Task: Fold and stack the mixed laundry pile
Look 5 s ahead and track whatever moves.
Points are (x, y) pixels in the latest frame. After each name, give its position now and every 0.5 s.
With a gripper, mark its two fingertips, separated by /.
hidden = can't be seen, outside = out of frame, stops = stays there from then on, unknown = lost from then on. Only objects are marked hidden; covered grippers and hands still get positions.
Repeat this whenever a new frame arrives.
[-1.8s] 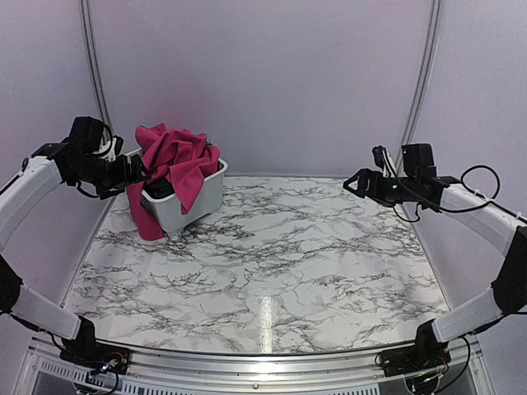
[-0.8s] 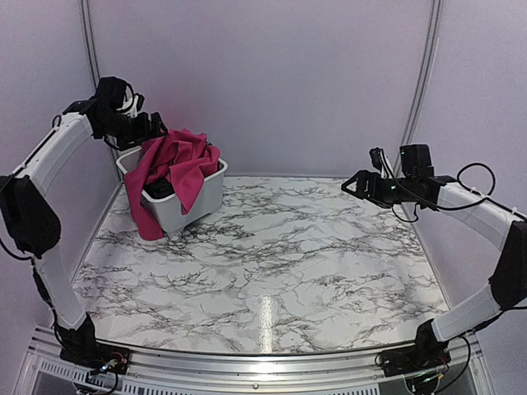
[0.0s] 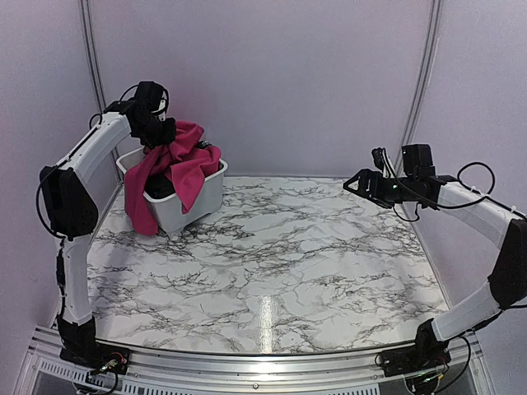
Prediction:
magenta trousers: (170, 169) (216, 123) (269, 160) (271, 220) (261, 272) (262, 274) (262, 274) (262, 274) (262, 274) (245, 265) (230, 256)
robot's left gripper: (170, 140)/(171, 139) (201, 45)/(203, 44) (309, 52)/(310, 51) (231, 153)/(233, 153) (234, 208)/(265, 226) (210, 229)/(239, 241) (247, 239)/(266, 265) (244, 240)/(244, 240) (227, 225)/(251, 245) (261, 264)/(261, 265) (202, 221)/(204, 221)
robot's right gripper: (345, 186)/(364, 195) (346, 176)/(363, 185) (347, 177)/(364, 187) (347, 182)/(363, 191) (346, 200)/(363, 208) (323, 233)/(340, 236) (325, 245)/(342, 248) (327, 242)/(344, 245) (311, 245)/(326, 245) (314, 245)/(329, 245) (269, 264)/(286, 247)

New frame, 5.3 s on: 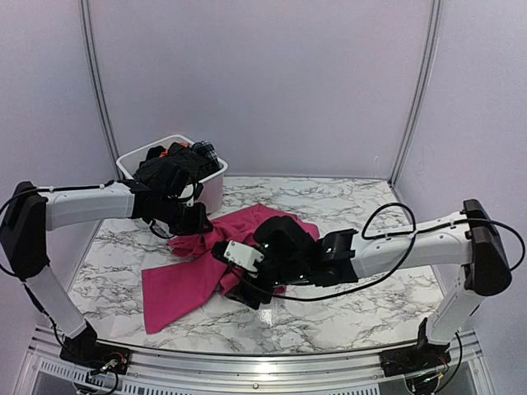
magenta trousers: (228, 257) (228, 257) (230, 257) (239, 252) (254, 237) (247, 245) (235, 264) (236, 264) (246, 262) (277, 265) (297, 271)
robot's left gripper: (208, 229)/(210, 228) (210, 232)/(212, 231) (211, 234)/(213, 233) (209, 226)/(211, 226) (202, 194)/(204, 194) (137, 220)/(140, 219) (116, 252)/(119, 250) (134, 257)/(160, 253) (146, 282)/(166, 278) (204, 280)/(216, 282) (181, 267)/(195, 267)
robot's right gripper: (227, 295)/(238, 267) (185, 327)/(185, 297) (178, 321)/(177, 305) (215, 271)/(215, 271) (335, 164)/(335, 164) (384, 176)/(384, 176) (401, 207)/(401, 207) (402, 209)/(402, 209) (409, 201)/(409, 201) (420, 191)/(420, 191) (401, 154)/(401, 154)

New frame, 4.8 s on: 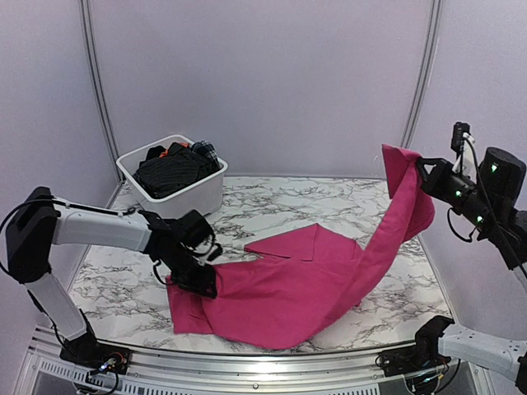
magenta trousers: (300, 276) (290, 260) (298, 255) (302, 252) (302, 247) (269, 247) (241, 267) (241, 267) (241, 267) (245, 271) (251, 268)
robot's left gripper: (205, 292)/(215, 295) (169, 247)/(193, 247) (173, 275)/(197, 278) (190, 280)/(203, 274) (182, 253)/(183, 253) (163, 215)/(163, 215) (140, 217)/(163, 195) (177, 267)/(202, 263) (178, 268)/(200, 266) (167, 270)/(182, 267) (154, 271)/(163, 267)
robot's right gripper: (416, 161)/(416, 161) (369, 147)/(369, 147) (391, 139)/(391, 139) (400, 131)/(400, 131) (426, 130)/(426, 130) (420, 132)/(420, 132) (370, 163)/(391, 172) (345, 231)/(358, 235) (322, 242)/(336, 242) (347, 255)/(347, 255) (397, 249)/(397, 249)

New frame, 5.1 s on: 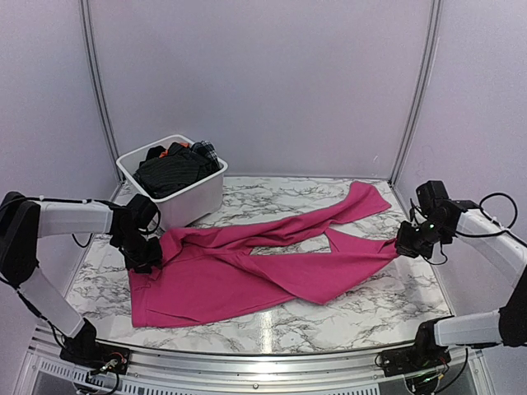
magenta trousers: (252, 267) (247, 266) (243, 264) (240, 266) (233, 267) (228, 267) (226, 266) (226, 266) (227, 264) (227, 260) (225, 257)
robot's left gripper: (151, 270)/(160, 267) (187, 230)/(213, 235) (270, 269)/(282, 297) (318, 254)/(341, 284) (290, 249)/(290, 249) (223, 249)/(226, 250) (206, 245)/(230, 248) (203, 233)/(231, 236) (194, 222)/(224, 225) (215, 218)/(244, 232) (238, 225)/(271, 253)
robot's right gripper: (399, 250)/(399, 250) (368, 219)/(368, 219) (356, 190)/(356, 190) (347, 192)/(347, 192) (337, 206)/(338, 207) (335, 191)/(356, 201) (321, 260)/(339, 260) (305, 257)/(321, 256) (302, 253)/(302, 253) (283, 203)/(283, 203) (252, 164)/(252, 164)

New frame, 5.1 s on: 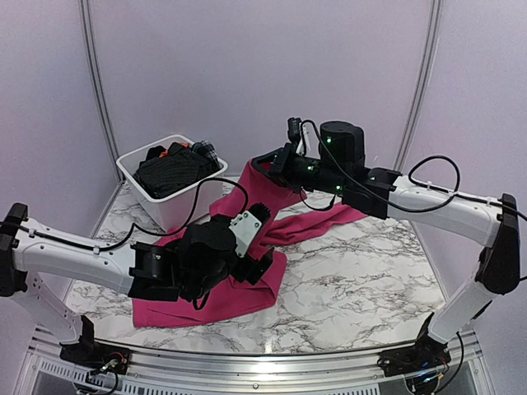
magenta trousers: (225, 256) (225, 256) (225, 256) (225, 255) (226, 254) (225, 260) (224, 265) (224, 266) (229, 262) (238, 257) (256, 256)
robot's left gripper: (239, 222)/(272, 250) (245, 206)/(272, 224) (243, 204)/(244, 204) (241, 207)/(275, 233) (251, 194)/(284, 213) (258, 192)/(258, 192) (258, 195)/(258, 195) (258, 197)/(258, 197) (261, 197)/(261, 197) (189, 201)/(219, 197) (151, 273)/(171, 267)
robot's right gripper: (252, 162)/(252, 162) (251, 163)/(251, 163) (259, 163)/(259, 163) (261, 156)/(261, 156) (262, 153)/(262, 153) (278, 145)/(287, 160) (321, 139)/(340, 138) (274, 218)/(296, 199) (271, 216)/(289, 204) (336, 164)/(336, 164) (409, 179)/(409, 179)

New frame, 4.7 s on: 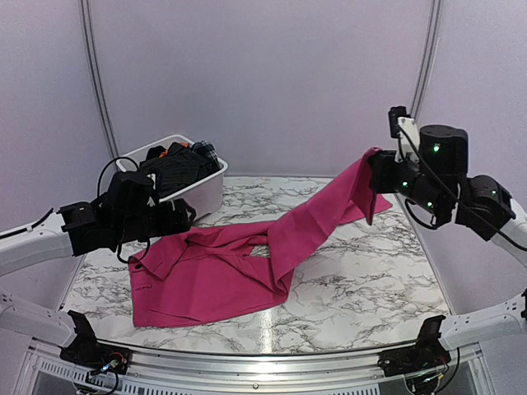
magenta trousers: (243, 254) (262, 256) (275, 260) (273, 266) (268, 270) (266, 271) (265, 270) (253, 270) (243, 277) stops
robot's left gripper: (167, 220)/(196, 214) (143, 281)/(161, 274) (130, 278)/(143, 270) (117, 277)/(129, 269) (100, 271)/(114, 260) (129, 265)/(151, 253) (132, 283)/(146, 269) (113, 280)/(125, 264) (89, 287)/(103, 272) (94, 257)/(117, 239) (102, 256)/(125, 240)
robot's right gripper: (369, 158)/(369, 158) (428, 174)/(428, 174) (454, 173)/(454, 173) (452, 221)/(452, 221) (434, 242)/(449, 244) (409, 214)/(436, 223) (363, 235)/(386, 246) (352, 261)/(373, 274) (337, 279)/(358, 292) (324, 197)/(344, 205) (317, 209)/(334, 215)

